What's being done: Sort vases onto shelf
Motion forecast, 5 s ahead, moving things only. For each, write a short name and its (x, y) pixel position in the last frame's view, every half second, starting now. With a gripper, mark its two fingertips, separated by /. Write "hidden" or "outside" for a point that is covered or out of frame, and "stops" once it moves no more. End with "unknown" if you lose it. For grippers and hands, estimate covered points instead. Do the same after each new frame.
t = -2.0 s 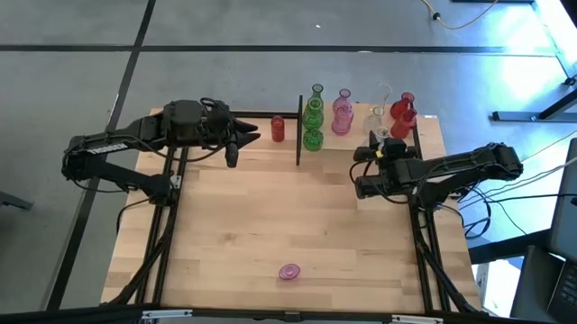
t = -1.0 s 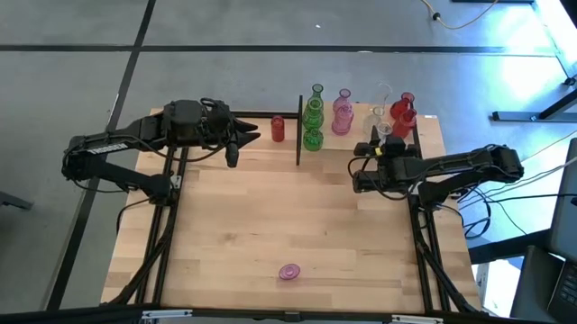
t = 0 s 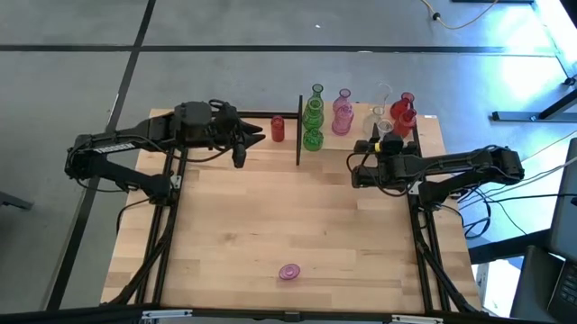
robot's right gripper: (377, 126)/(385, 127) (375, 126)/(384, 127) (375, 124)/(383, 125) (373, 124)/(383, 125) (370, 125)/(385, 126) (369, 125)/(384, 125) (374, 126)/(388, 125) (376, 124)/(391, 124) (372, 126)/(387, 124) (377, 119)/(392, 117) (376, 125)/(391, 124)

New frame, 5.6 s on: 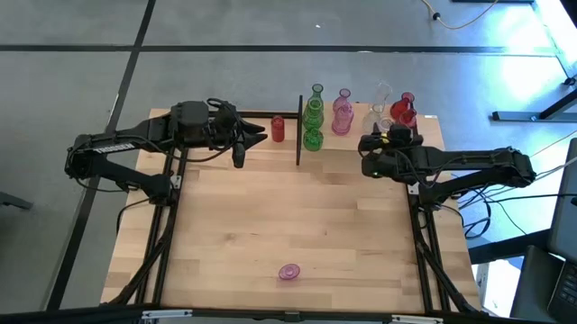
robot's left gripper: (265, 130)/(268, 136) (265, 130)/(268, 136) (265, 130)/(268, 136) (266, 131)/(268, 137) (266, 128)/(268, 134) (270, 136)/(273, 142) (282, 132)/(285, 137) stops
robot's right gripper: (376, 124)/(390, 124) (373, 124)/(388, 124) (369, 126)/(389, 126) (368, 129)/(387, 129) (372, 126)/(392, 125) (365, 135)/(381, 131) (374, 141)/(391, 134) (368, 166)/(373, 164) (361, 164)/(361, 164) (364, 158)/(364, 158) (374, 154)/(374, 154)

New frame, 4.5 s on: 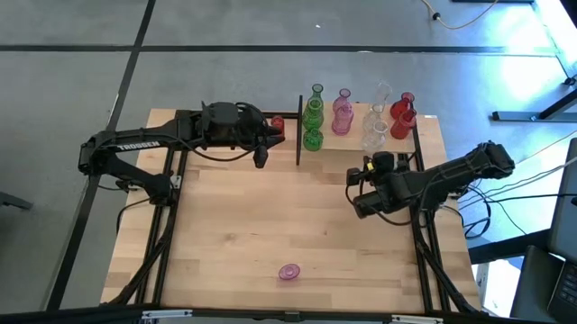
robot's left gripper: (282, 133)/(285, 138) (282, 133)/(285, 138) (282, 133)/(285, 138) (282, 133)/(285, 138) (282, 133)/(285, 139) (279, 137)/(281, 143) (277, 135)/(280, 140) (268, 107)/(272, 110) (268, 107)/(275, 108) (269, 117)/(276, 118) (273, 118)/(278, 120)
robot's right gripper: (364, 158)/(364, 158) (374, 154)/(374, 154) (376, 148)/(376, 148) (376, 146)/(376, 146) (374, 151)/(374, 151) (369, 173)/(369, 173) (372, 184)/(372, 184) (371, 182)/(381, 175) (373, 175)/(384, 168) stops

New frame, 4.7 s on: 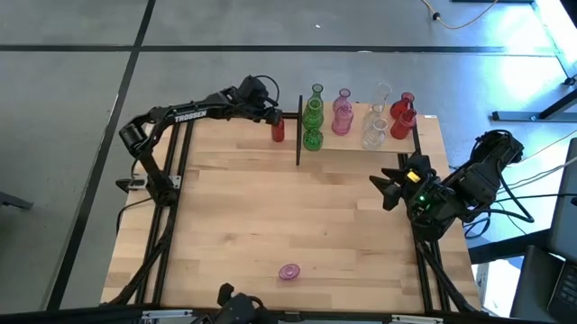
small red glass vase: (278, 129) (280, 129) (280, 129) (258, 131) (268, 146) (284, 165) (292, 171) (296, 175) stops
robot's left gripper: (271, 116)/(278, 118) (276, 121)/(281, 122) (278, 124)/(279, 124) (265, 127)/(266, 127) (267, 140)/(268, 140) (284, 158)/(284, 158) (289, 162)/(289, 162) stops
robot's right gripper: (371, 177)/(381, 171) (371, 176)/(382, 170) (371, 176)/(382, 168) (371, 172)/(382, 163) (366, 176)/(379, 163) (334, 190)/(349, 173) (301, 194)/(312, 176) (295, 185)/(308, 166) (287, 190)/(298, 170) (288, 182)/(296, 170) (288, 181)/(295, 168)

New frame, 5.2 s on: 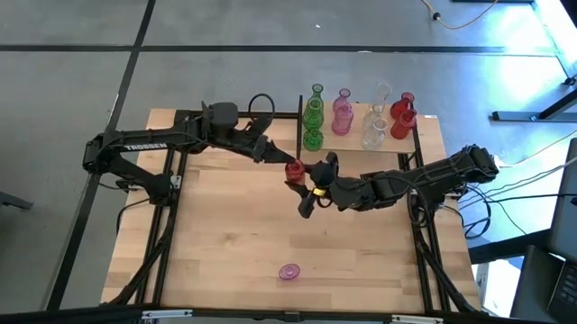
small red glass vase: (296, 174) (296, 170) (298, 167) (339, 151) (367, 152) (374, 155) (377, 159) (399, 135) (405, 131) (404, 137) (408, 136)
robot's left gripper: (294, 161)/(294, 161) (295, 156)/(295, 156) (297, 146)/(297, 146) (293, 131)/(294, 134) (279, 124)/(279, 127) (274, 127)/(275, 131) (274, 125)/(275, 128) (273, 120)/(275, 123) stops
robot's right gripper: (287, 179)/(295, 168) (287, 177)/(295, 165) (289, 174)/(298, 163) (339, 151)/(351, 144) (360, 150)/(372, 145) (364, 158)/(375, 155) (367, 160)/(379, 157) (390, 132)/(402, 130) (397, 131)/(409, 130) (395, 141)/(406, 140) (398, 137)/(409, 137)

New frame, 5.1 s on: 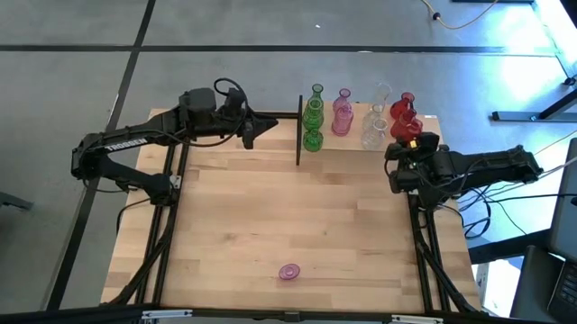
robot's left gripper: (276, 119)/(278, 122) (275, 109)/(277, 112) (268, 98)/(271, 101) stops

